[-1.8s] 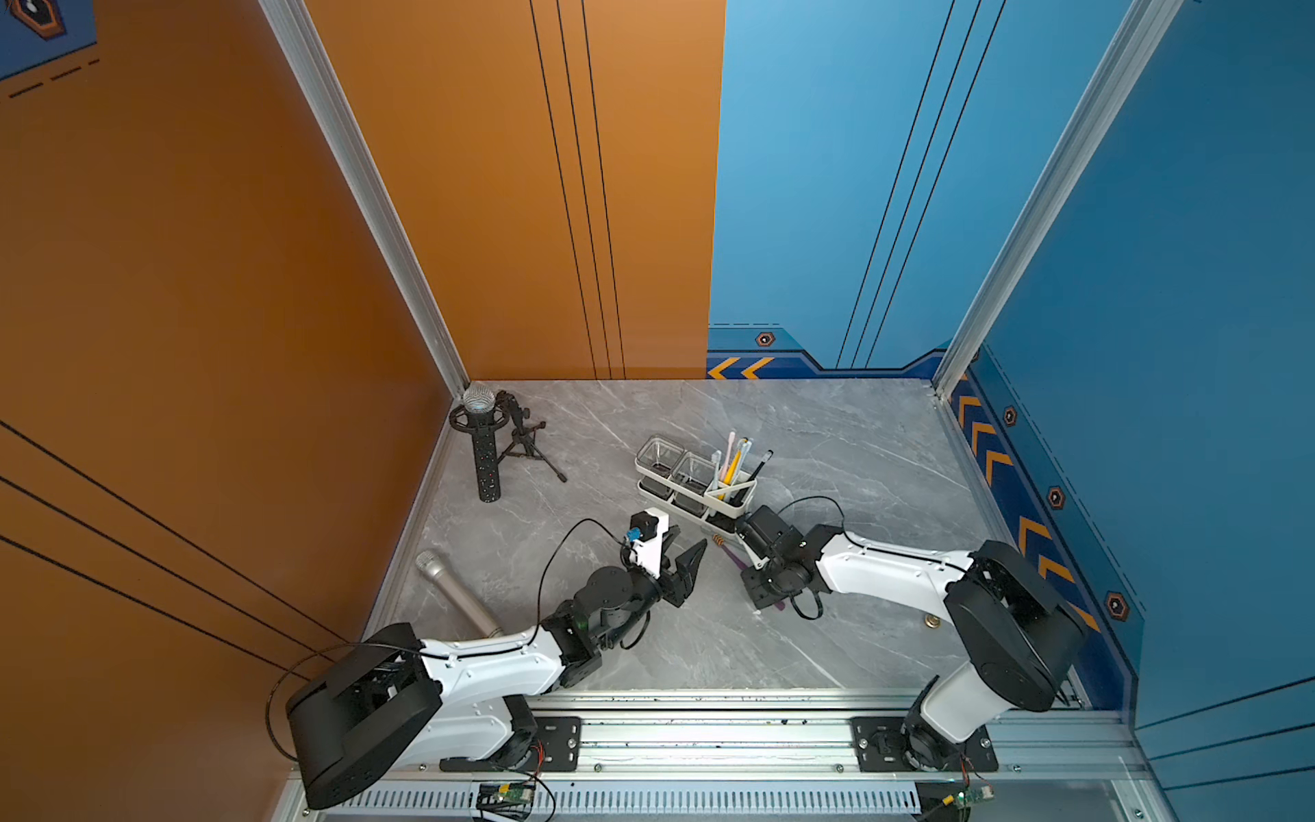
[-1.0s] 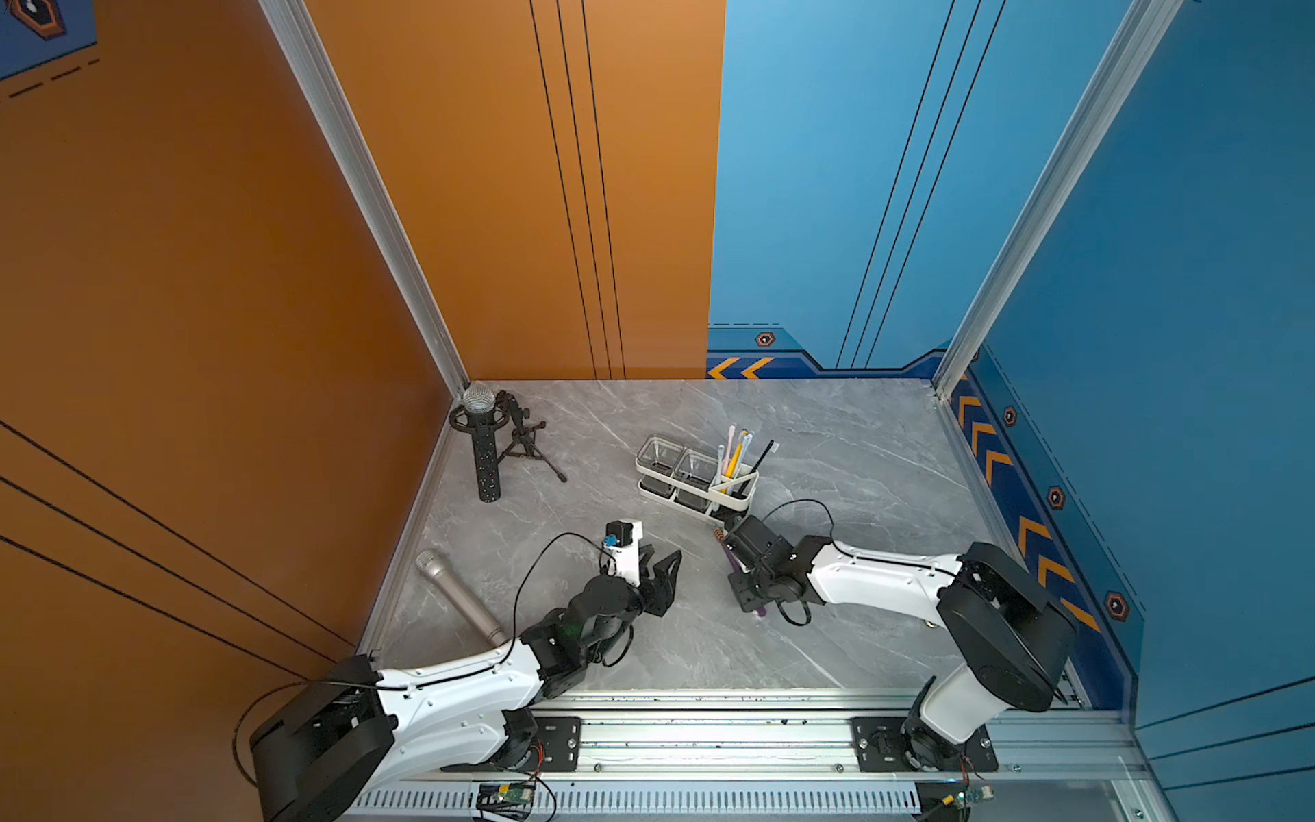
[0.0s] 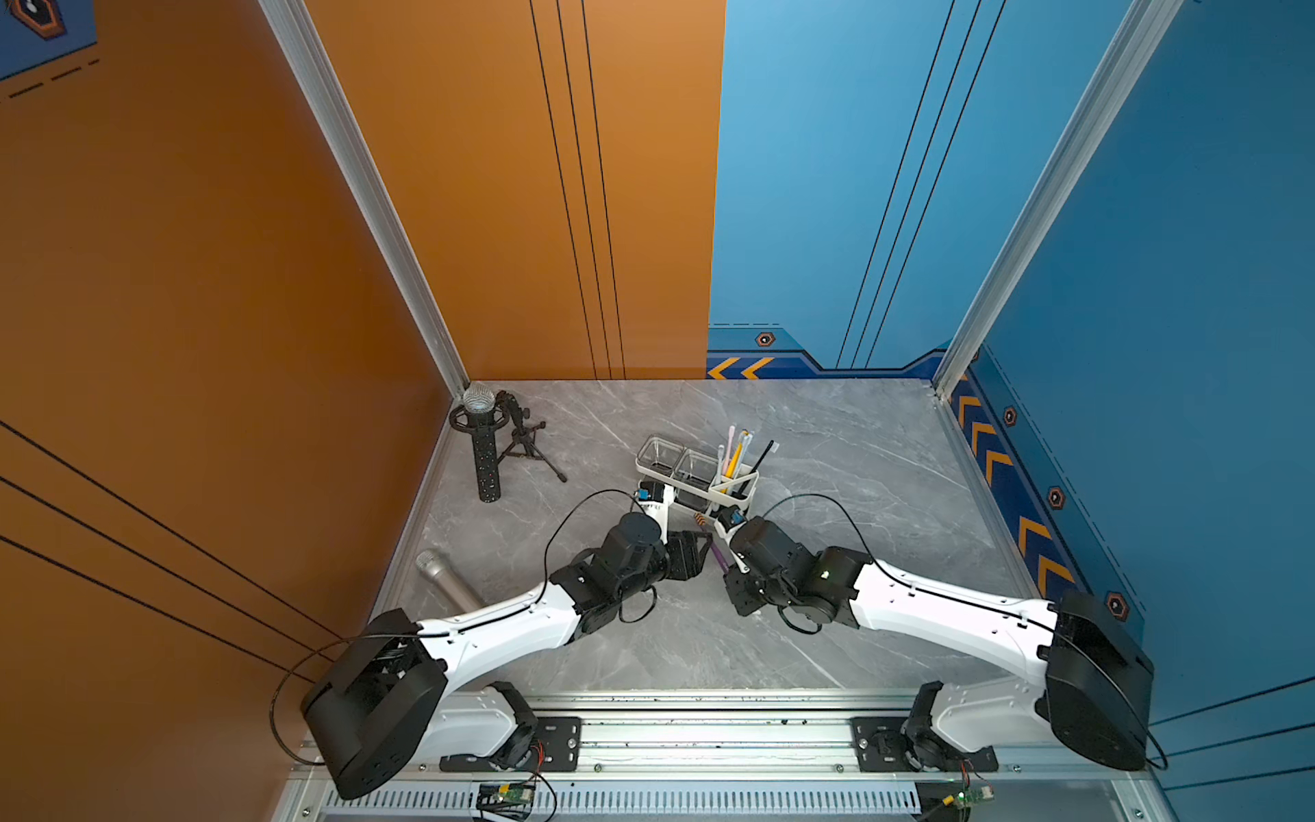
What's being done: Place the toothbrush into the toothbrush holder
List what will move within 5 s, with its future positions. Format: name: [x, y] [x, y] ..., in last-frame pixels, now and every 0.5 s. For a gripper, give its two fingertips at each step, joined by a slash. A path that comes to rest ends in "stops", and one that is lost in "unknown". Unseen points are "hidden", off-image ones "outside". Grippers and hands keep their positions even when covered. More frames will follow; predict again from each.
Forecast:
purple toothbrush: [725, 559] [723, 561] [721, 564] [719, 565] hidden hidden hidden hidden hidden [756, 471] [754, 473]
robot's left gripper: [684, 536]/[711, 538] [698, 522]/[721, 522] [721, 508]/[723, 508] [719, 479]/[722, 479] [783, 436]/[786, 438] [787, 436]/[790, 438] [767, 441]/[770, 443] [758, 450]/[761, 452] [748, 449]/[762, 456] [742, 446]/[769, 460] [727, 441]/[759, 455]
robot's right gripper: [727, 578]/[732, 576] [723, 574]/[727, 571] [726, 572]/[730, 570] [780, 551]/[797, 547] [813, 551]/[831, 549] [819, 551]/[838, 549] [819, 556]/[839, 555] [808, 558]/[833, 556] [790, 572]/[817, 567] [781, 576]/[807, 570] [772, 563]/[796, 558]

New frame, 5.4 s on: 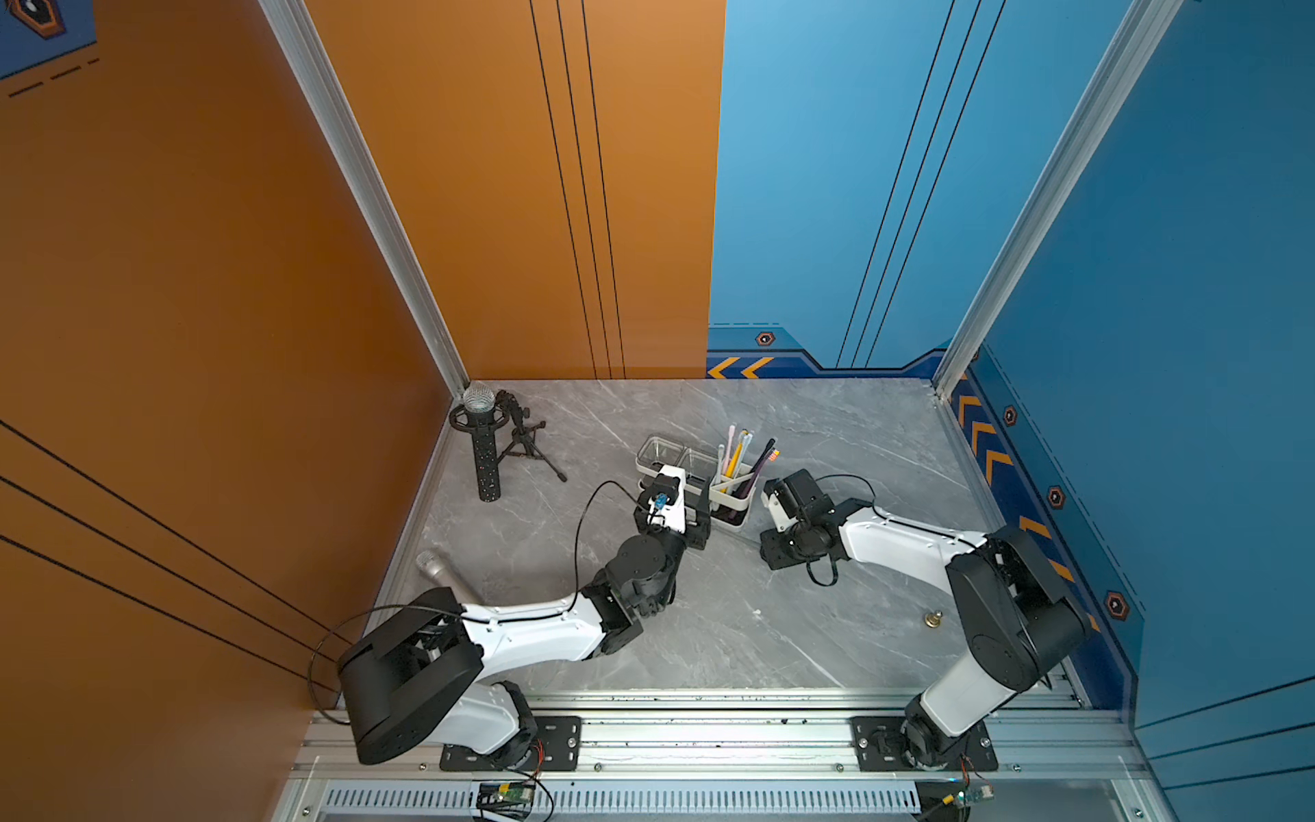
pale pink toothbrush: [760, 547] [754, 545] [749, 547] [743, 549] [740, 552] [742, 556] [739, 555] [720, 530] [713, 489] hidden hidden
robot's left gripper: [673, 471]/[709, 480] [647, 500]/[680, 505] [638, 512]/[669, 514] [671, 524]/[697, 525] [698, 521]/[723, 521] [720, 517]/[742, 516] [745, 506]/[748, 505] [732, 464]/[736, 465] [740, 421]/[744, 424] [766, 393]/[770, 395] [767, 407]/[771, 410]
robot's right gripper: [762, 555]/[783, 550] [753, 559]/[763, 556] [743, 582]/[749, 579] [748, 590]/[752, 588] [750, 575]/[754, 574] [745, 579]/[749, 577] [745, 576]/[750, 574] [777, 562]/[803, 554] [814, 552]/[843, 549] stops

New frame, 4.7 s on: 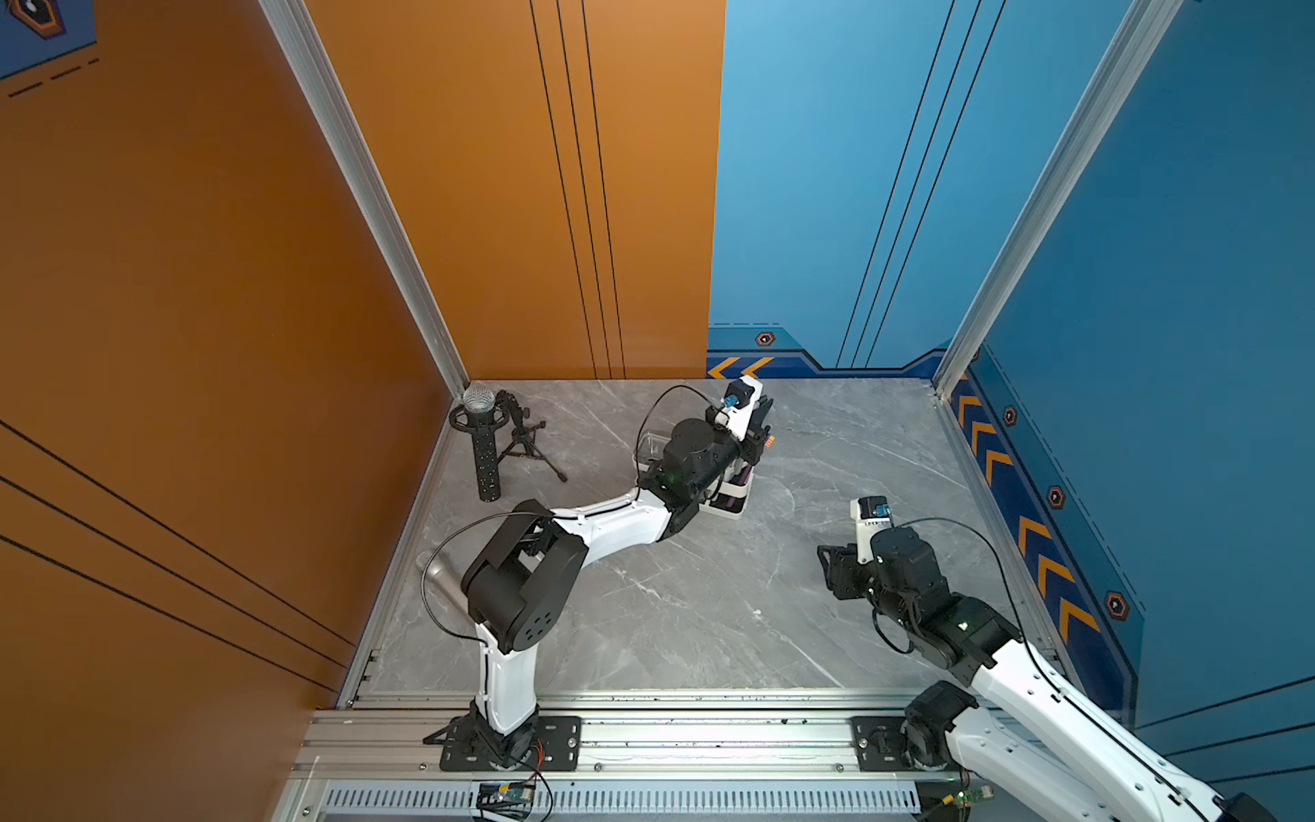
robot's left gripper: [768, 398]/[772, 401] [765, 412]/[768, 415] [756, 412]/[760, 414] [757, 412]/[761, 414] [758, 414]/[762, 416] [747, 435]/[763, 443] [738, 424]/[762, 436] [689, 461]/[714, 471] [645, 550]/[665, 559] [644, 586]/[663, 594] [650, 588]/[655, 590]
robot's right gripper: [819, 550]/[847, 549] [821, 551]/[849, 550] [820, 552]/[847, 551] [820, 552]/[847, 551] [819, 552]/[847, 551] [819, 553]/[846, 552] [816, 555]/[843, 554] [794, 546]/[820, 544] [784, 542]/[809, 540] stops

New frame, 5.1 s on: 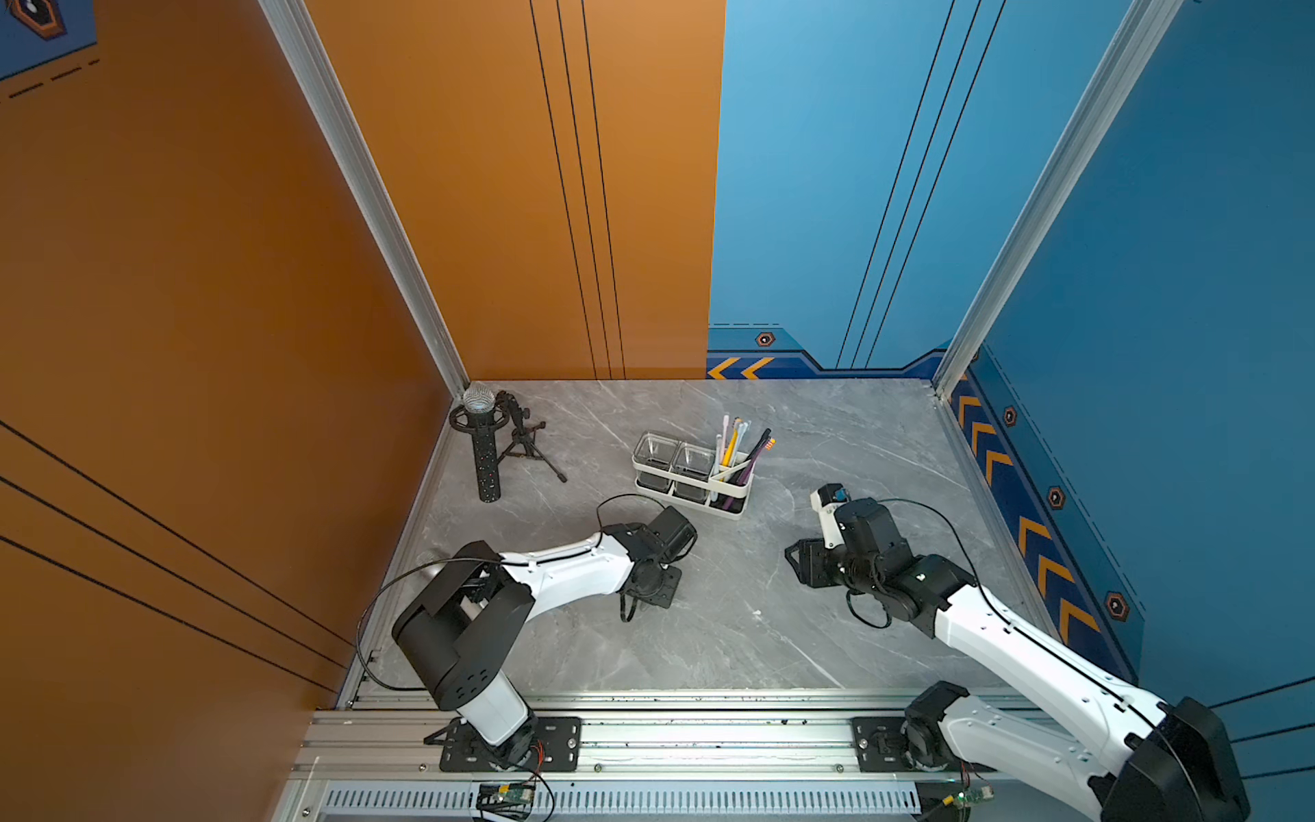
translucent grey toothbrush: hidden hidden [742, 606] [742, 619] hidden hidden [732, 632] [734, 609] [732, 580] [735, 569] [740, 561]
robot's left gripper: [651, 587]/[657, 589] [678, 587]/[684, 590] [708, 590]/[709, 590] [658, 567]/[667, 569] [632, 574]/[642, 574] [618, 574]/[628, 574] [617, 574]/[626, 574] [627, 582]/[655, 585] [676, 560]/[700, 568] [715, 548]/[738, 559] [738, 542]/[751, 547]
robot's right gripper: [786, 553]/[811, 551] [771, 562]/[792, 563] [745, 546]/[765, 545] [744, 583]/[769, 574] [710, 618]/[730, 600] [691, 611]/[704, 597] [692, 599]/[694, 597] [699, 569]/[701, 568] [706, 516]/[708, 515] [720, 502]/[722, 501] [734, 497]/[736, 496]

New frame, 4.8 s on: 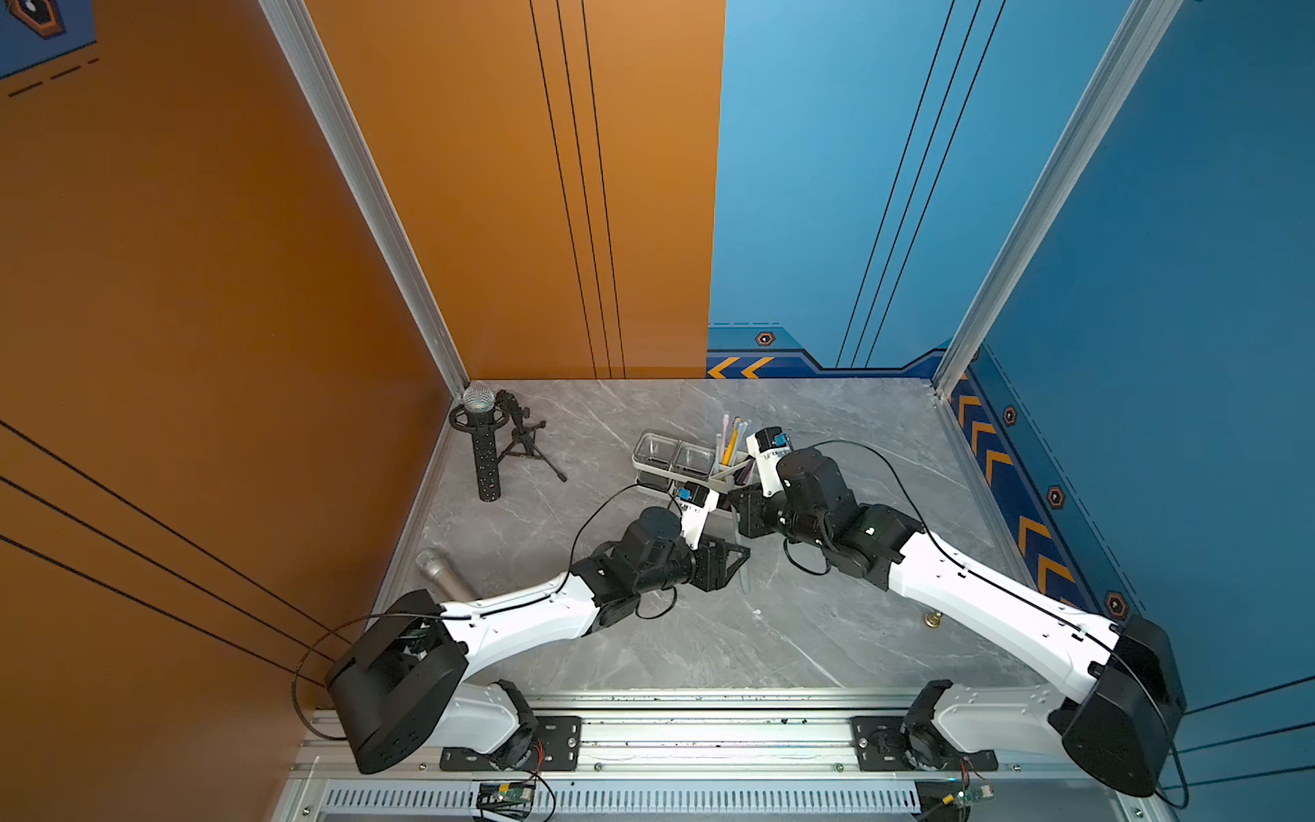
translucent grey toothbrush: [738, 565] [742, 557] [742, 555] [747, 553] [751, 517] hidden hidden hidden hidden hidden hidden
robot's left gripper: [726, 545]/[749, 554] [748, 533]/[753, 536] [751, 534]/[754, 536] [760, 534]/[763, 536] [700, 530]/[715, 536] [683, 533]/[698, 539] stops
robot's right gripper: [730, 496]/[732, 496] [738, 496]/[739, 496] [743, 498]/[746, 498] [746, 495]/[749, 495] [757, 470]/[761, 470] [730, 431]/[733, 430] [725, 410]/[728, 409] [734, 406]/[738, 405] [730, 428]/[733, 427] [724, 442]/[727, 441] [715, 449]/[738, 442]

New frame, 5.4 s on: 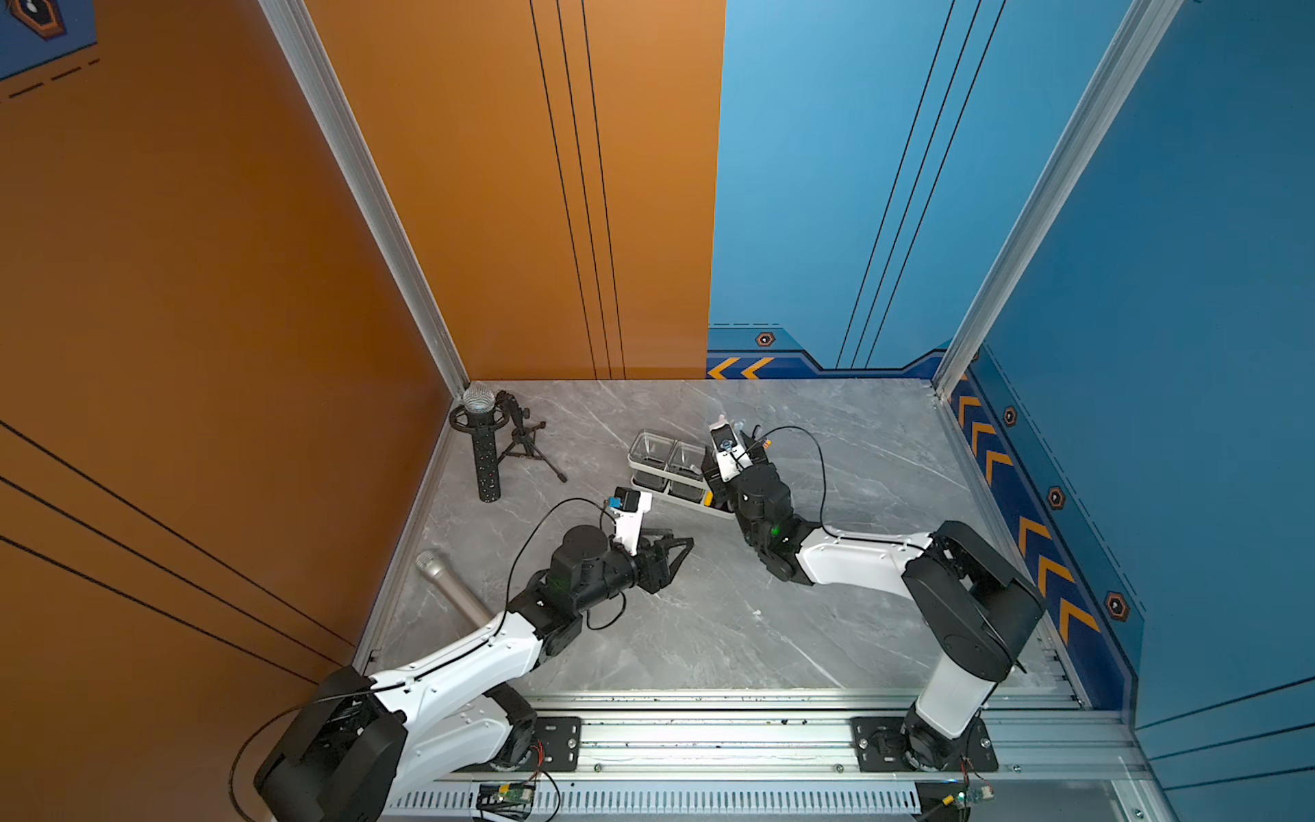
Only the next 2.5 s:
robot's left gripper: [672, 533]/[692, 542] [665, 535]/[687, 543] [570, 499]/[612, 504] [512, 501]/[554, 499] [517, 501]/[566, 500] [517, 498]/[566, 497]
robot's right gripper: [709, 446]/[741, 433] [725, 432]/[776, 419] [829, 470]/[885, 473] [876, 487]/[930, 499] [861, 479]/[915, 488] [874, 510]/[927, 521]

